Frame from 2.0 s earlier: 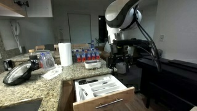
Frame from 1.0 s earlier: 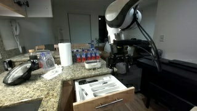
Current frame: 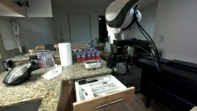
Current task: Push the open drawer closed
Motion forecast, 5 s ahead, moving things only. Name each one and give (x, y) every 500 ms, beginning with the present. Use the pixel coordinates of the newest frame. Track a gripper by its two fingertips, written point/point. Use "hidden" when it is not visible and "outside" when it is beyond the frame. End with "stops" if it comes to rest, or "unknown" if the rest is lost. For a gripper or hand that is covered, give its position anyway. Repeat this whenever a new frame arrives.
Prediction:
wooden cutlery drawer: (100, 93) (100, 93) (100, 93) (100, 93) (100, 93) (100, 93) (100, 93) (99, 92) (98, 90) (98, 89) (97, 88)
gripper: (128, 73)/(114, 76) (126, 73)/(112, 75) (124, 80)/(111, 83) (126, 88)/(113, 92) (126, 94)/(113, 99) (119, 96)/(106, 99) (116, 96)/(104, 99) (115, 95)/(103, 98) (114, 93)/(102, 96) (113, 91)/(103, 94) (113, 88)/(102, 92)

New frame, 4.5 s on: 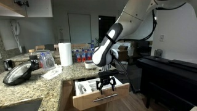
wooden cutlery drawer: (98, 89) (97, 88) (97, 87) (96, 86) (95, 85) (95, 84) (95, 84) (95, 84) (94, 83) (94, 82) (93, 81)
gripper: (113, 91)/(103, 94) (113, 88)/(102, 92) (113, 86)/(103, 89) (112, 86)/(103, 90) (108, 87)/(99, 89) (107, 86)/(98, 88) (107, 87)/(98, 88) (107, 86)/(98, 88) (106, 85)/(97, 86) (106, 83)/(97, 85) (105, 81)/(96, 82)

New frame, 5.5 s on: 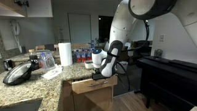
gripper: (105, 79)/(96, 80) (105, 80)/(96, 81) (104, 79)/(96, 81) (104, 79)/(95, 80) (103, 78)/(95, 80) (103, 78)/(95, 80) (103, 78)/(95, 80) (106, 79)/(98, 81) (109, 82)/(99, 85) (113, 84)/(101, 88) (115, 85)/(103, 89)

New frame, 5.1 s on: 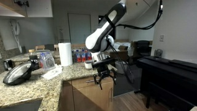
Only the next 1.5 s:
gripper: (115, 85)/(103, 89) (116, 83)/(104, 88) (119, 81)/(105, 86) (120, 80)/(106, 85)

